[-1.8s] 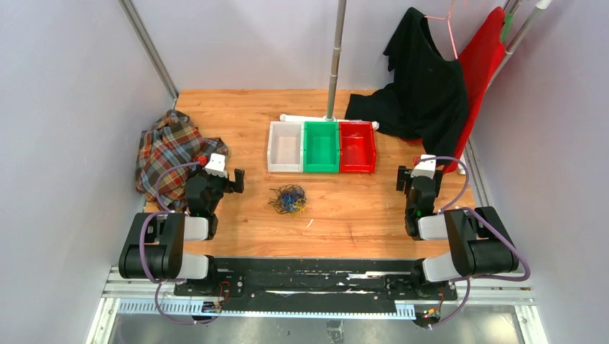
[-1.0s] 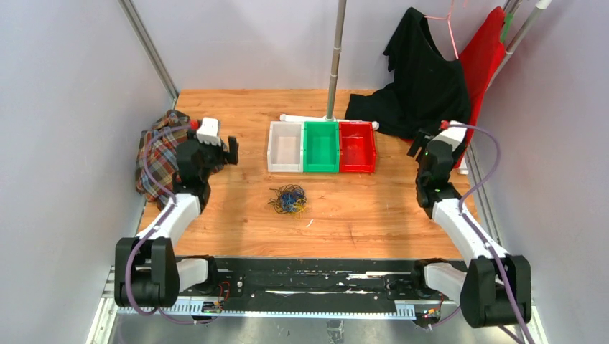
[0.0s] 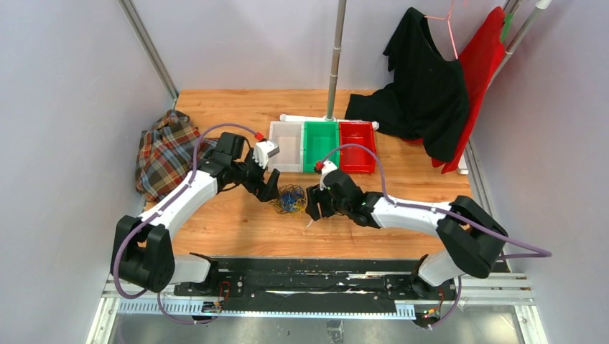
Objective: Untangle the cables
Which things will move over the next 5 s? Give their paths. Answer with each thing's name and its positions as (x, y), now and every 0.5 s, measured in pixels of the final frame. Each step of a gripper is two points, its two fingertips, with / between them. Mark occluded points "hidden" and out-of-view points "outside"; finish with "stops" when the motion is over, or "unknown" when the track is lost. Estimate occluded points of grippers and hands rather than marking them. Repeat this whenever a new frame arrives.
dark brown cable tangle: (287, 199) (287, 199) (290, 200) (283, 201) (295, 212) (314, 222) (315, 222) (302, 223) (297, 213) (287, 202) (270, 208)
yellow cable: (293, 202) (293, 202) (294, 204) (289, 203) (300, 213) (320, 223) (319, 224) (310, 227) (307, 218) (306, 204) (293, 207)
dark blue cable: (289, 198) (289, 198) (292, 200) (284, 200) (296, 210) (319, 220) (320, 221) (306, 221) (302, 211) (298, 199) (282, 205)
light blue cable: (290, 200) (290, 200) (292, 201) (284, 203) (296, 212) (321, 224) (322, 224) (307, 224) (304, 215) (302, 205) (286, 211)
robot's left gripper: (264, 180)/(280, 195) (274, 189)/(285, 201) (286, 196)/(287, 197) (271, 195)/(271, 195) (259, 187)/(268, 202) (278, 187)/(284, 202) (297, 200)/(302, 213) (309, 207)/(313, 217) (296, 205)/(296, 205) (260, 193)/(260, 193) (222, 209)/(222, 209)
robot's right gripper: (307, 210)/(320, 203) (295, 210)/(302, 207) (301, 208)/(301, 208) (310, 201)/(310, 201) (305, 194)/(305, 194) (298, 186)/(298, 186) (330, 220)/(340, 216) (321, 221)/(322, 220) (332, 213)/(332, 213) (339, 201)/(339, 201) (358, 165)/(358, 165)

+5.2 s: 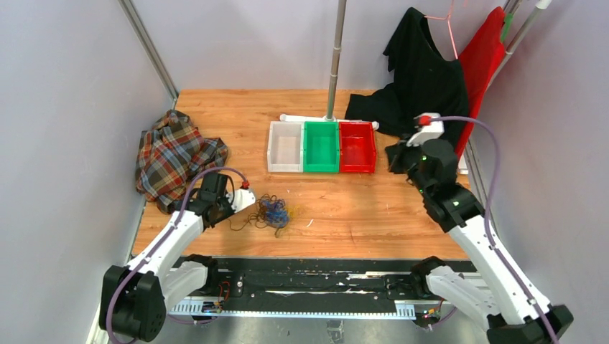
dark brown cable tangle: (264, 214) (259, 216) (258, 216) (255, 218) (254, 209) (247, 204) (231, 211) (247, 212) (248, 215) (250, 214) (255, 212)
yellow cable: (285, 212) (282, 216) (281, 217) (280, 218) (279, 205) (320, 190) (378, 171) (356, 156) (353, 140) (361, 148) (360, 148)
dark blue cable: (274, 210) (268, 214) (268, 214) (269, 216) (265, 204) (258, 201) (239, 208) (251, 205) (253, 208) (256, 208) (261, 204)
light blue cable: (277, 217) (272, 219) (271, 220) (271, 222) (269, 209) (266, 206) (246, 214) (264, 217) (267, 220) (270, 222) (275, 221)
robot's left gripper: (214, 213)/(214, 213) (212, 196)/(218, 207) (231, 185)/(244, 208) (259, 195)/(269, 211) (260, 201)/(260, 201) (232, 192)/(232, 192) (230, 198)/(230, 198) (244, 199)/(244, 199) (246, 202)/(246, 202) (248, 204)/(248, 204) (253, 197)/(253, 197)
robot's right gripper: (387, 148)/(387, 148) (350, 170)/(361, 167) (296, 217)/(309, 209) (292, 217)/(296, 215) (302, 204)/(302, 204) (361, 186)/(361, 186) (385, 177)/(385, 177) (366, 154)/(366, 154) (358, 132)/(360, 132) (350, 127)/(368, 123) (283, 201)/(297, 185)

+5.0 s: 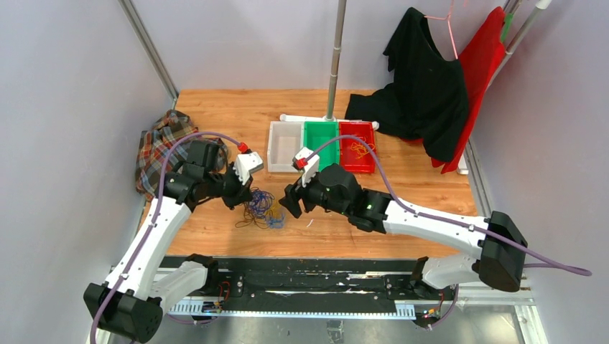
dark brown cable tangle: (256, 212) (260, 213) (264, 209) (243, 206) (234, 206) (235, 204) (237, 209) stops
dark blue cable: (262, 203) (265, 201) (269, 199) (315, 183) (383, 159) (414, 131) (368, 133) (317, 151) (322, 142) (320, 147) hidden
robot's left gripper: (253, 197)/(253, 197) (258, 195)/(258, 196) (252, 193)/(252, 193) (228, 194)/(228, 195) (210, 203)/(210, 203) (205, 212)/(205, 212) (221, 173)/(235, 201) (236, 181)/(249, 206) (231, 188)/(245, 212) (221, 186)/(237, 209) (215, 193)/(230, 212)
robot's right gripper: (280, 200)/(294, 184) (270, 194)/(278, 186) (294, 183)/(294, 182) (362, 166)/(362, 166) (421, 145)/(421, 145) (476, 116)/(476, 116) (375, 117)/(375, 117) (336, 122)/(336, 122) (339, 116)/(339, 115) (322, 117)/(331, 112) (307, 136)/(324, 126)

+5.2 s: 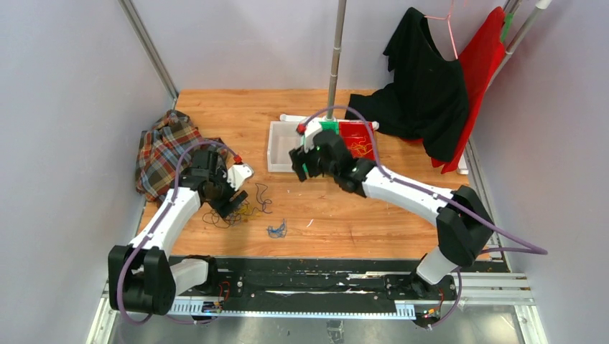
light blue cable: (277, 229) (277, 229) (277, 229) (277, 229) (277, 229) (277, 229) hidden (265, 214) (260, 207) stops
robot's left gripper: (219, 194)/(233, 210) (227, 200)/(228, 201) (229, 203)/(230, 204) (233, 205)/(233, 206) (234, 207)/(234, 207) (234, 206)/(234, 206) (226, 195)/(239, 212) (244, 186)/(255, 207) (258, 202)/(259, 204) (258, 202)/(258, 202) (259, 197)/(259, 198)
robot's right gripper: (294, 166)/(310, 156) (275, 227)/(288, 214) (285, 226)/(286, 226) (298, 198)/(298, 198) (305, 186)/(305, 185) (272, 236)/(280, 221) (276, 228)/(276, 228) (267, 209)/(267, 209) (261, 210)/(262, 210) (266, 195)/(276, 189) (256, 192)/(270, 182)

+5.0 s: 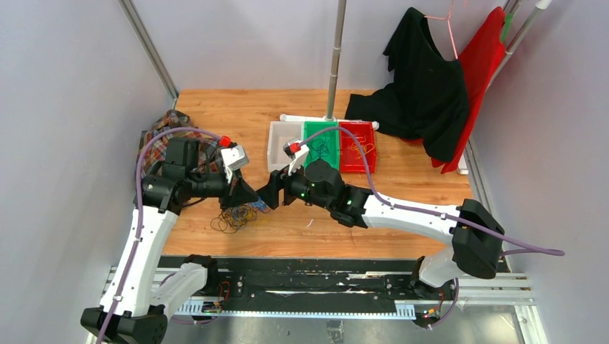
dark brown cable tangle: (234, 218) (234, 217) (235, 215) (236, 214) (237, 213) (237, 213) (237, 213) (237, 213) (237, 212) (237, 210) (240, 204)
light blue cable: (258, 204) (251, 209) (254, 197) (258, 185) (261, 176) (280, 169) (300, 161) (319, 153) stops
robot's left gripper: (259, 197)/(259, 198) (258, 189)/(258, 189) (256, 179)/(256, 179) (256, 177)/(256, 178) (257, 177)/(257, 177) (257, 174)/(257, 174) (235, 170)/(253, 192) (221, 194)/(236, 217) (226, 199)/(236, 218) (238, 206)/(239, 207) (238, 199)/(238, 199)
robot's right gripper: (256, 192)/(270, 182) (259, 200)/(270, 193) (274, 201)/(276, 200) (272, 195)/(286, 181) (250, 183)/(258, 172) (263, 171)/(264, 171) (308, 139)/(308, 138) (312, 134)/(325, 129) (311, 143)/(326, 137) (294, 193)/(309, 183) (258, 208)/(270, 194)

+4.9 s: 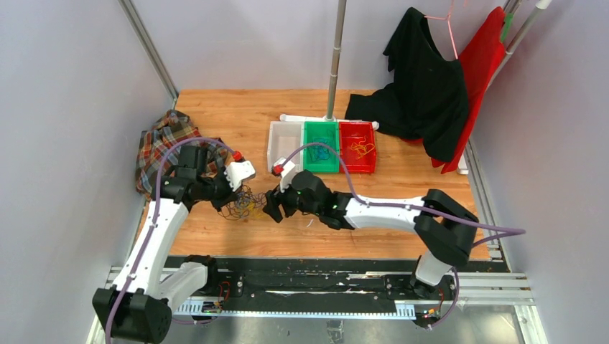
dark brown cable tangle: (239, 203) (242, 208) (250, 203) (261, 194) (247, 203) (237, 209) (231, 204) (239, 189) (246, 176) (245, 181) (245, 186)
robot's left gripper: (238, 197)/(238, 197) (239, 202)/(240, 202) (239, 202)/(239, 202) (231, 208)/(231, 208) (212, 216)/(213, 216) (199, 224)/(199, 225) (217, 191)/(218, 192) (233, 163)/(234, 163) (240, 134)/(240, 134) (243, 152)/(243, 152) (241, 153)/(241, 153)
robot's right gripper: (264, 208)/(277, 195) (258, 200)/(259, 199) (280, 187)/(280, 187) (331, 156)/(332, 156) (387, 141)/(387, 141) (453, 111)/(453, 111) (378, 126)/(382, 126) (299, 177)/(307, 170) (263, 183)/(276, 171) (264, 175)/(275, 165) (260, 186)/(271, 173)

